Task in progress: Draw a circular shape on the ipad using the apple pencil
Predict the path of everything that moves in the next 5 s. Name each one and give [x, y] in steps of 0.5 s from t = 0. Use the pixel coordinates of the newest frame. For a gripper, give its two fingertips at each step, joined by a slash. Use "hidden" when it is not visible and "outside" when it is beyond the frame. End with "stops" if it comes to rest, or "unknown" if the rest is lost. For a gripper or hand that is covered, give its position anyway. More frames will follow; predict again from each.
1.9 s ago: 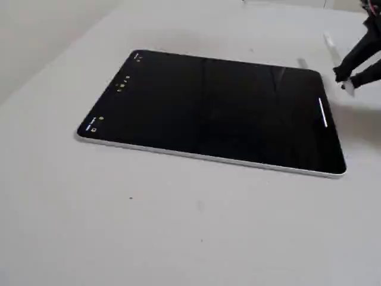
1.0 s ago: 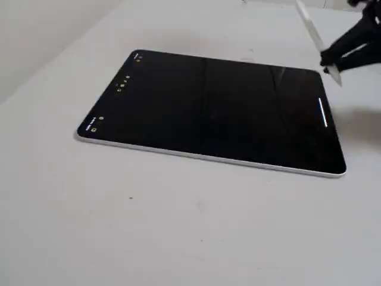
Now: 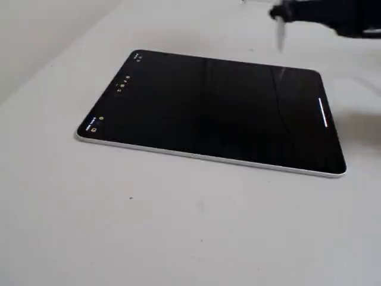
white Apple Pencil: [280, 1] [215, 25] [199, 37] [193, 42] [195, 44] [203, 51] [209, 52] [206, 46] [202, 42] [196, 41] [193, 42]
black robot gripper: [273, 14]/[280, 10] [212, 48]/[220, 41] [198, 65]/[207, 55] [192, 72]/[200, 61] [194, 76]/[202, 64] [204, 85]/[211, 72] [211, 87]/[217, 73] [207, 79]/[215, 65] [202, 75]/[211, 61] [196, 74]/[205, 61] [192, 75]/[201, 61]

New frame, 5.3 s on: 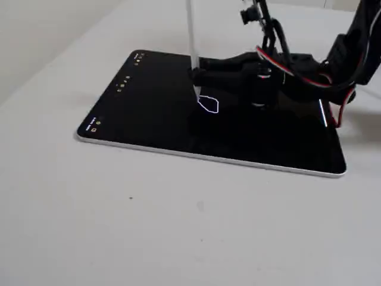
white Apple Pencil: [193, 44] [196, 29] hidden hidden [322, 19] [323, 55] stops
black robot gripper: [192, 77]/[202, 63] [192, 55]/[201, 49] outside outside [324, 42]/[321, 27] [326, 77]/[321, 64] stops

